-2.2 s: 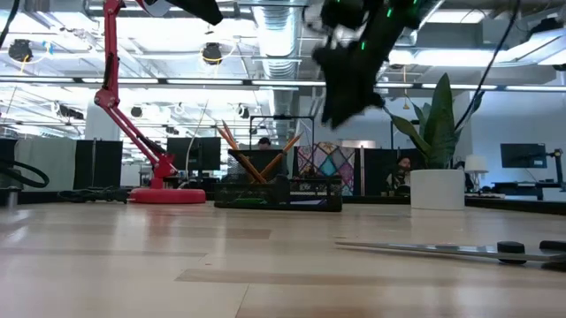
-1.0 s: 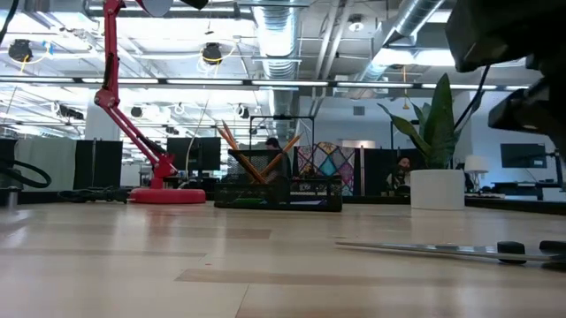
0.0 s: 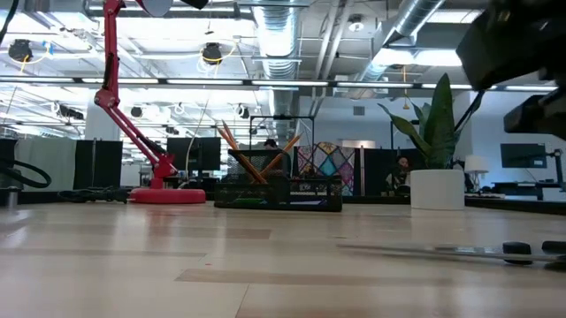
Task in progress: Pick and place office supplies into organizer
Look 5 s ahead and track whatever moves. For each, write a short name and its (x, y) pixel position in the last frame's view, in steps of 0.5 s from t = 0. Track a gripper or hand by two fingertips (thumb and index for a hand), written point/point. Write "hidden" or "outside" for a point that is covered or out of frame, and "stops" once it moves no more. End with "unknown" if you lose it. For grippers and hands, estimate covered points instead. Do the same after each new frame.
red and black scissors: (514, 254) (525, 258) (537, 262) (479, 214) (404, 153) (328, 92) (315, 101) (302, 111) (294, 118) (290, 151) (292, 197)
black mesh desk organizer: (278, 181) (278, 181) (278, 181) (278, 181) (278, 181) (278, 181) (278, 181) (278, 181) (276, 181) (270, 181) (261, 181)
robot's left gripper: (204, 6)/(205, 4) (204, 7)/(205, 4) (204, 7)/(205, 4) (202, 8)/(203, 7) (170, 12)/(171, 11) (161, 11)/(162, 10) (146, 15)/(147, 14) (140, 8)/(141, 7) (137, 3)/(138, 1) stops
robot's right gripper: outside outside outside outside (470, 177)/(470, 177) (339, 85)/(339, 85) (325, 92)/(325, 92) (306, 95)/(306, 95) (300, 90)/(300, 90) (291, 98)/(288, 94) (292, 111)/(291, 109)

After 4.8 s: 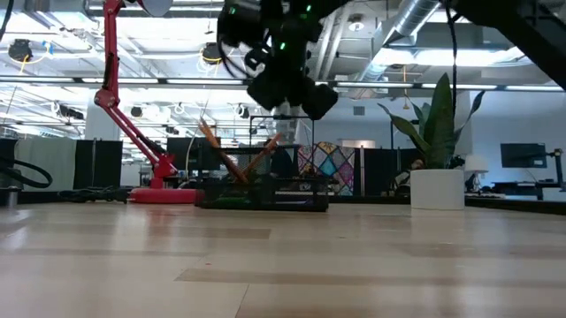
human hand: outside outside outside outside outside (485, 14)/(526, 37) (437, 30)/(481, 48) (470, 70)/(506, 92) (440, 85)/(478, 97) outside outside
robot's left gripper: (136, 2)/(137, 1) (136, 2)/(137, 1) (131, 3)/(131, 1) outside outside outside outside outside outside stops
robot's right gripper: (292, 106)/(286, 101) (287, 99)/(287, 99) (307, 89)/(307, 89) (338, 104)/(336, 103) (323, 151)/(321, 151) (303, 178)/(298, 177) (297, 182)/(291, 179) (298, 190)/(292, 188) (297, 185)/(292, 183) (284, 180)/(283, 180) (297, 198)/(297, 198)

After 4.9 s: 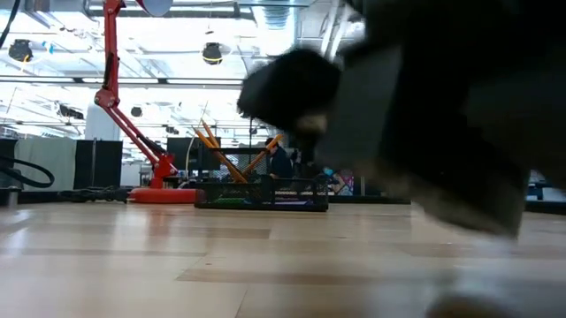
red and black scissors: (294, 201) (294, 201) hidden hidden (311, 202) stops
robot's right gripper: (295, 191)/(295, 191) (289, 184)/(289, 184) (288, 197)/(288, 197) (305, 200)/(305, 200) (323, 194)/(323, 194) (317, 183)/(317, 183) (326, 198)/(326, 198) (324, 152)/(324, 152) (345, 86)/(345, 86) (351, 70)/(351, 70) (379, 50)/(379, 50)

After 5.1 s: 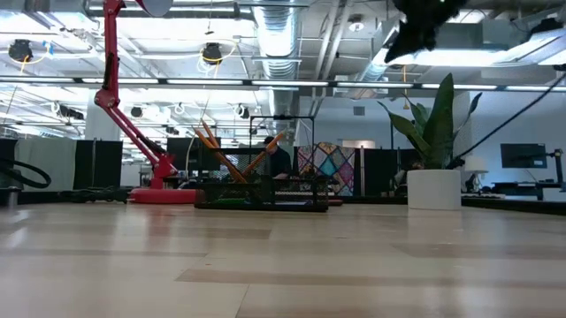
robot's left gripper: outside outside outside outside stops
robot's right gripper: (382, 61)/(382, 61) (373, 107)/(373, 107) (351, 159)/(351, 157) (348, 169)/(348, 163) (322, 172)/(326, 169) (334, 197)/(336, 193) (325, 198)/(327, 196) (324, 201)/(325, 200) (330, 200)/(332, 200) stops

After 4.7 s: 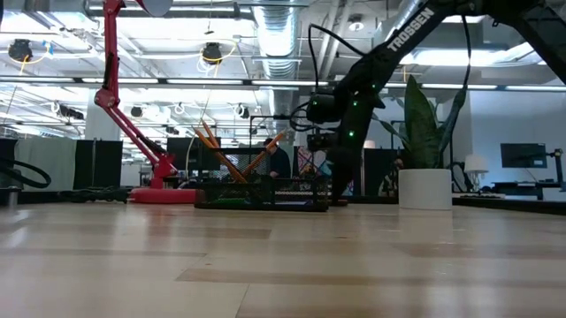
red and black scissors: (317, 202) (317, 202) (326, 202) (334, 193) (326, 153) (310, 95) (286, 95) (270, 98) (273, 112) (277, 120) (277, 133)
robot's right gripper: (331, 201)/(332, 200) (330, 206)/(332, 205) (341, 211)/(342, 210) (347, 210)/(347, 209) (348, 157)/(348, 157) (330, 107)/(330, 107) (306, 101)/(306, 101) (309, 85)/(309, 85) (310, 103)/(310, 103) (311, 112)/(311, 112) (302, 111)/(296, 108)

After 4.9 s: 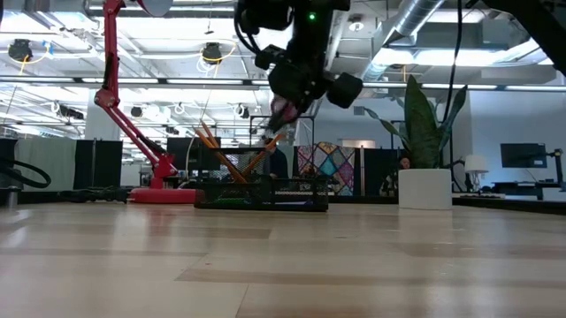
red and black scissors: (276, 125) (282, 165) (288, 197) (290, 199) (292, 201) (292, 201) (292, 201) (292, 201) hidden (293, 177) (288, 115)
robot's right gripper: (305, 112)/(300, 109) (287, 106)/(280, 101) (298, 116)/(296, 111) (314, 134)/(313, 134) (322, 186)/(319, 184) (318, 196)/(314, 194) (321, 199)/(316, 197) (321, 200)/(315, 198) (319, 207)/(315, 205) (322, 188)/(322, 188) (318, 119)/(318, 119)

